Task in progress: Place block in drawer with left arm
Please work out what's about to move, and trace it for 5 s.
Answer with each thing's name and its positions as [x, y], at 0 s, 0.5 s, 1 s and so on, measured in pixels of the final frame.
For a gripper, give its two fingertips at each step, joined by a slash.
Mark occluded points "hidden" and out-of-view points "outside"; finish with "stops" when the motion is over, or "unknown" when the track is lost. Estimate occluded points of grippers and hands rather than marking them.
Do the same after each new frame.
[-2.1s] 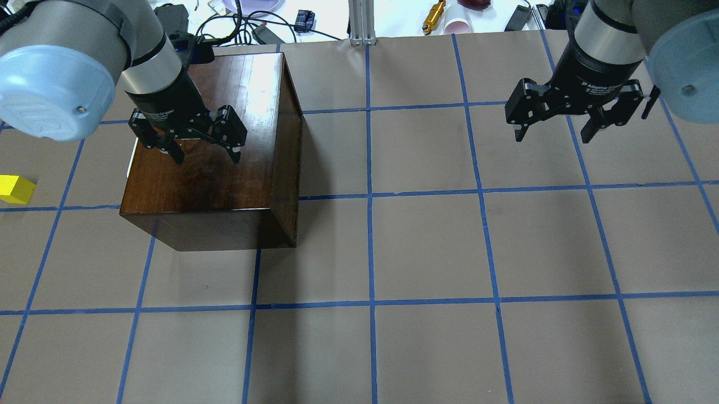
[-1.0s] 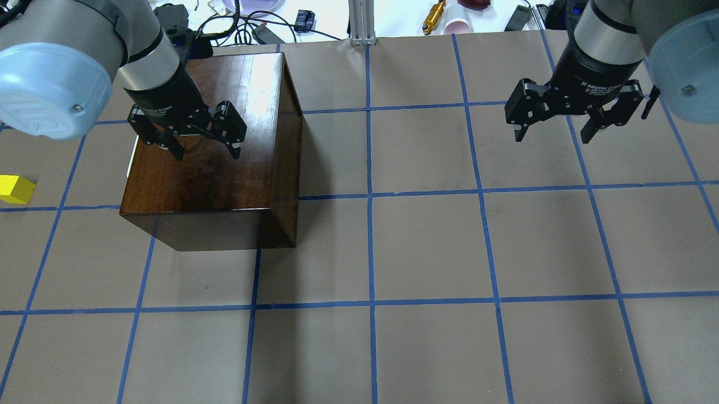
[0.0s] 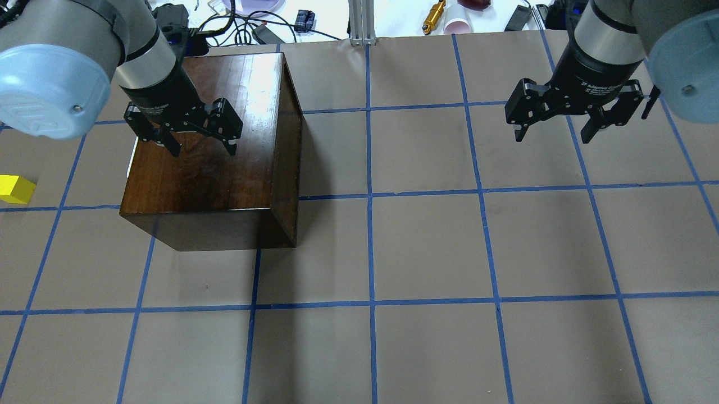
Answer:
robot's left gripper: [181, 152]/[233, 150] [166, 142]/[217, 138] [125, 126]/[175, 119] [72, 123]/[120, 112] [50, 142]/[91, 129] [61, 152]/[94, 143] [89, 151]/[118, 143] [109, 154]/[137, 147] [116, 158]/[143, 152] stops

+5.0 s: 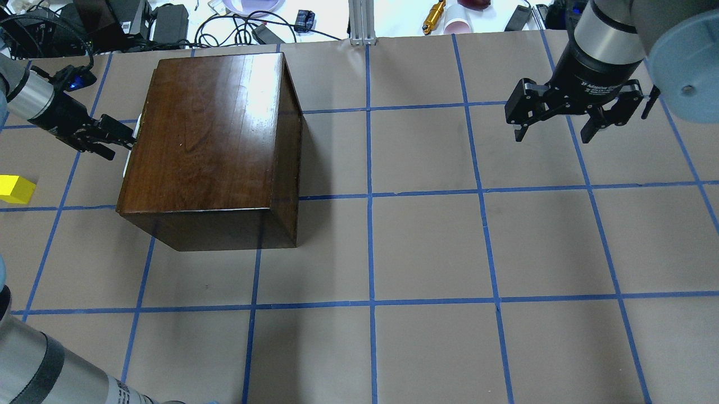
wooden drawer with metal handle: [197, 147] [193, 147] [188, 147] [183, 148] [178, 148] [174, 148] [171, 148] [167, 148] [161, 149] [157, 149] [152, 149]
robot's left gripper: [115, 157]/[142, 151] [113, 153]/[140, 150] [106, 152]/[134, 150] [100, 146]/[128, 145] [95, 143]/[123, 143] [93, 142]/[120, 143] [87, 137]/[115, 139] [84, 136]/[112, 138] [78, 133]/[106, 137] [74, 132]/[102, 136] [69, 131]/[97, 135]

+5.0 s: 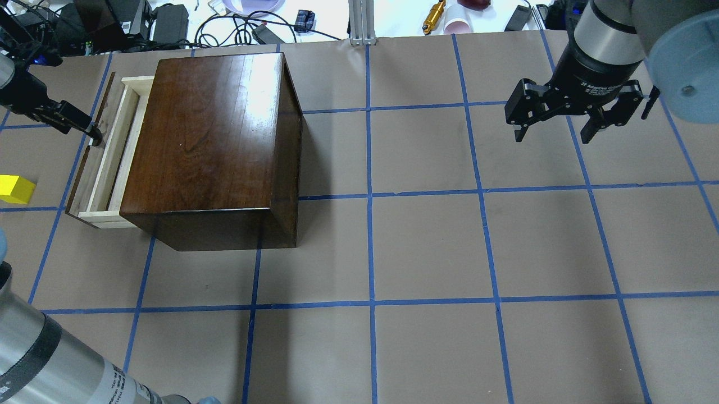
yellow block: [16, 190] [16, 190] [16, 190] [16, 190] [16, 190] [16, 190] [16, 190] [14, 189] [8, 171] [1, 139] [22, 118]
robot's left gripper: [69, 131]/[97, 135] [63, 130]/[91, 136] [60, 130]/[87, 136] [28, 135]/[58, 139] outside/[26, 163] outside/[21, 178] outside/[23, 187] [3, 190]/[25, 190] outside/[14, 182] outside [9, 115]/[31, 113]

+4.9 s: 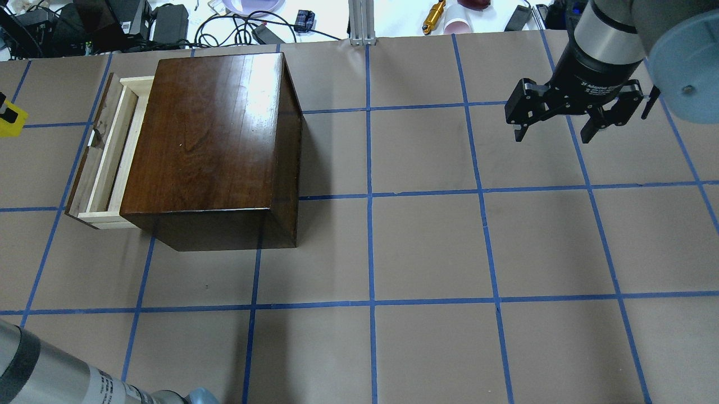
yellow block: [7, 120] [60, 112] [96, 119] [112, 129] [119, 132] [120, 135] [132, 144] [131, 146] stops
robot's left gripper: outside/[14, 119] [59, 112]/[80, 109] [89, 116]/[109, 112] [109, 134]/[128, 130] [116, 135]/[134, 130] [117, 137]/[136, 132] [102, 133]/[135, 126] [86, 132]/[121, 126] [76, 120]/[116, 114] [79, 109]/[126, 104] [108, 105]/[158, 99]

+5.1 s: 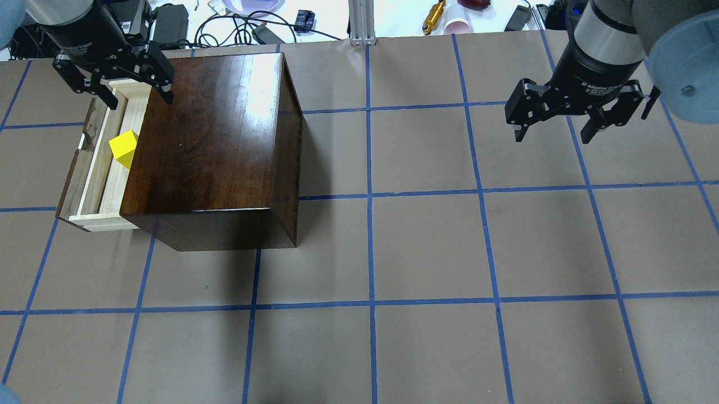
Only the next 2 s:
robot's left gripper: [118, 107]/[170, 101] [148, 126]/[200, 122] [172, 132]/[225, 131] [175, 137]/[228, 137] [173, 137]/[226, 137]

